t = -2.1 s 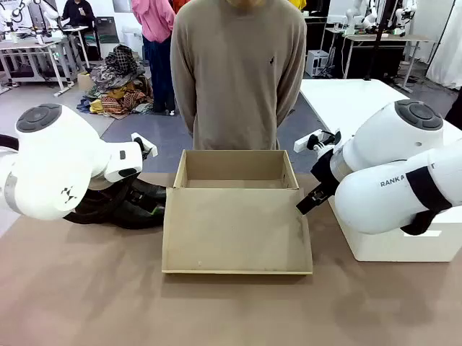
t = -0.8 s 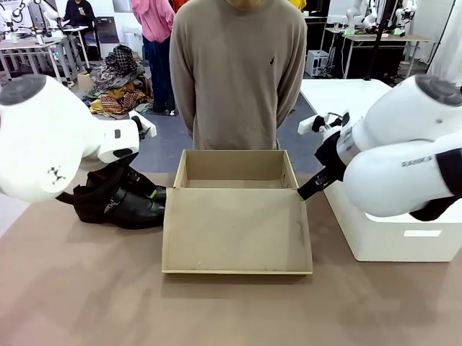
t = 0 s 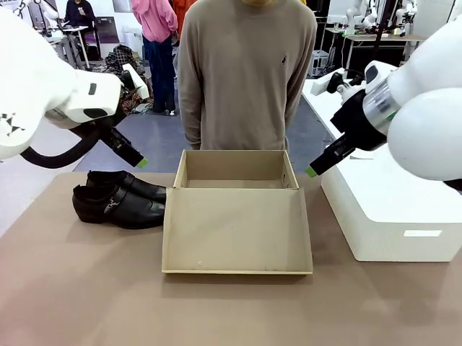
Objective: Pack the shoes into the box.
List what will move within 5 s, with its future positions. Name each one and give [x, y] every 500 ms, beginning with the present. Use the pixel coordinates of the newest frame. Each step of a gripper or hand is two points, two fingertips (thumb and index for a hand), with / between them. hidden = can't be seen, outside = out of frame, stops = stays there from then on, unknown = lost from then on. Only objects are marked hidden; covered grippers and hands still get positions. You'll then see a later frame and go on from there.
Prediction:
white tissue paper: [397, 202] [397, 202] [397, 202] [397, 202] [398, 201] [397, 183] [376, 112] [343, 106] [262, 108] [240, 149] [240, 193]
hand on the left: outside outside outside outside outside outside [307, 103]/[318, 129] [288, 81]/[291, 94] [213, 102]/[212, 111] [199, 138]/[191, 146] [198, 132]/[197, 146]
hand on the right: outside [283, 129]/[283, 137] [272, 48]/[269, 52] [309, 47]/[315, 42] [415, 191]/[442, 197] [401, 145]/[410, 153] [365, 7]/[373, 9] [345, 71]/[351, 80] [311, 110]/[311, 123] [284, 155]/[284, 164] [276, 143]/[274, 158]
robot's left gripper: [143, 163]/[123, 140] [133, 145]/[118, 122] [112, 136]/[96, 114] [105, 135]/[87, 115] [106, 136]/[87, 117] [106, 136]/[87, 117] [91, 142]/[77, 120] [64, 160]/[70, 132] [50, 167]/[68, 141] [50, 164]/[67, 138] [59, 157]/[75, 132]
robot's right gripper: [334, 155]/[309, 172] [344, 133]/[323, 153] [365, 121]/[344, 140] [377, 121]/[356, 140] stops

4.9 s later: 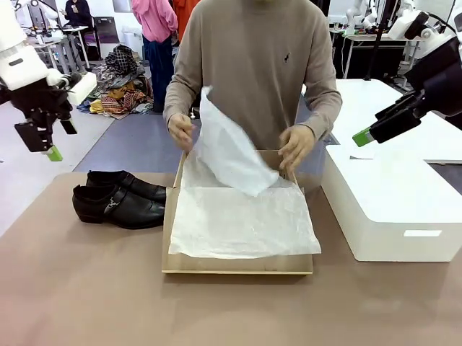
white tissue paper: [240, 192] [241, 194] [245, 180] [244, 191] [241, 195] [238, 195] stops
hand on the left: [194, 128]/[192, 143] [215, 149]/[216, 157] [221, 132]/[219, 147] [222, 155]/[218, 175] [237, 156]/[230, 172] [229, 188]/[212, 213] [232, 194]/[215, 221] [231, 178]/[218, 207] [227, 165]/[218, 192] [213, 155]/[210, 169] [233, 153]/[228, 173]
hand on the right: [282, 139]/[279, 154] [255, 160]/[254, 176] [261, 95]/[258, 101] [253, 145]/[257, 152] [249, 138]/[255, 148] [250, 153]/[258, 175] [245, 175]/[254, 189] [239, 162]/[248, 178] [236, 140]/[241, 160] [250, 157]/[250, 166] [255, 156]/[253, 165]
robot's left gripper: [56, 159]/[72, 134] [75, 147]/[89, 124] [84, 153]/[98, 133] [83, 152]/[98, 132] [85, 153]/[99, 133] [101, 162]/[114, 145] [103, 168]/[114, 153] [105, 168]/[116, 153] [106, 170]/[118, 155] [108, 173]/[118, 160] [111, 174]/[122, 160]

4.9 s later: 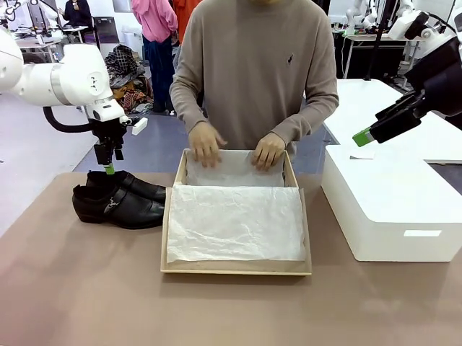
black leather shoe: [127, 188] [127, 188] [127, 188] [127, 188] [127, 188] [127, 188] [127, 188] [126, 188] [115, 167] [115, 144] [135, 134]
hand on the left: [226, 143]/[220, 161] [263, 192]/[257, 221] [252, 118]/[255, 141] [192, 70]/[200, 83] [206, 111]/[210, 121] outside outside outside outside outside outside
hand on the right: [255, 156]/[253, 164] [254, 157]/[252, 167] [262, 145]/[258, 151] [286, 141]/[294, 147] [299, 161]/[307, 166] outside outside outside outside outside outside
robot's left gripper: [111, 173]/[121, 160] [112, 176]/[122, 163] [111, 179]/[121, 166] [111, 182]/[121, 170] [111, 184]/[121, 172] [112, 186]/[119, 177] [114, 186]/[116, 183] [114, 184]/[114, 183] [103, 165]/[103, 164] [98, 139]/[98, 138] [117, 127]/[117, 127]

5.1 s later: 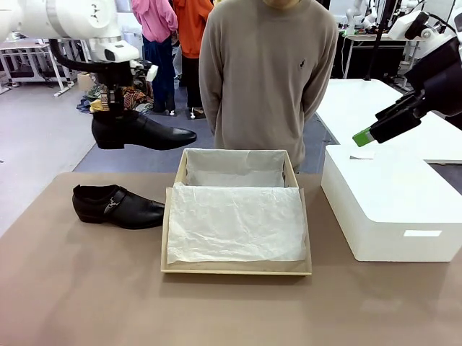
black leather shoe: [139, 133] [161, 136] [160, 136] [181, 137] [198, 143] [214, 151] [228, 158] [228, 165] [230, 169] [228, 175] [226, 179]
robot's left gripper: [123, 127]/[123, 126] [144, 130]/[144, 130] [143, 131]/[144, 131] [161, 132]/[161, 131] [193, 143]/[193, 143] [209, 145]/[209, 144] [210, 151]/[210, 151] [211, 157]/[211, 157] [212, 163]/[212, 162] [210, 169]/[211, 168] [210, 171]/[210, 170]

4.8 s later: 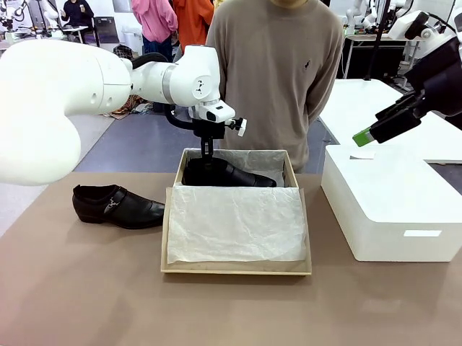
black leather shoe: [227, 177] [226, 181] [225, 184] [225, 184] [225, 184] [225, 184] [225, 184] [228, 180] [231, 176] [234, 172] [237, 173]
hand on the left: outside outside outside outside outside outside [216, 137]/[204, 144] [218, 145]/[208, 150] [220, 155]/[213, 158] [212, 144]/[202, 147] [195, 129]/[180, 137]
hand on the right: outside outside outside outside outside outside [301, 169]/[306, 173] [285, 160]/[290, 167] [265, 149]/[269, 159] [256, 151]/[255, 164] [253, 161]/[244, 175]
robot's left gripper: [210, 171]/[210, 170] [210, 171]/[210, 165] [203, 155]/[203, 143] [204, 157]/[204, 144] [204, 157]/[204, 144] [200, 149]/[200, 136] [158, 133]/[164, 118] [131, 137]/[138, 119] [120, 148]/[130, 131] [121, 146]/[131, 129] [117, 148]/[127, 131]

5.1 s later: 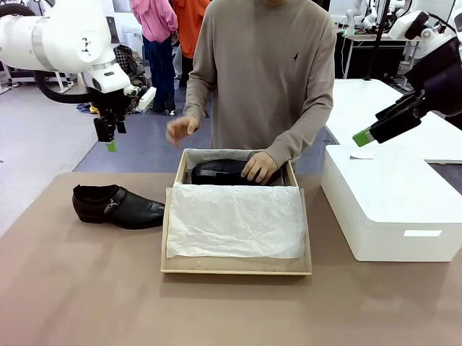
white tissue paper: [236, 193] [236, 193] [236, 192] [236, 199] [235, 204] stops
hand on the left: [190, 133]/[175, 143] [201, 149]/[193, 154] [208, 160]/[199, 160] [223, 169]/[212, 175] [225, 175]/[212, 186] [222, 175]/[206, 189] [217, 139]/[211, 153] [207, 114]/[209, 122] [221, 115]/[223, 124] [234, 146]/[228, 152] outside
hand on the right: [250, 163]/[242, 176] [250, 166]/[243, 179] [246, 168]/[245, 179] [269, 160]/[271, 170] [260, 156]/[263, 175] [243, 159]/[251, 185] [253, 142]/[262, 165] [287, 110]/[291, 121] [302, 132]/[309, 141] [307, 167]/[312, 171] outside
robot's left gripper: [112, 150]/[123, 133] [96, 169]/[107, 153] [96, 179]/[107, 163] [97, 178]/[107, 162] [98, 186]/[108, 170] [97, 192]/[107, 177] [97, 198]/[107, 184] [98, 203]/[107, 189] [100, 205]/[107, 194] [102, 204]/[105, 200] [102, 201]/[102, 201]

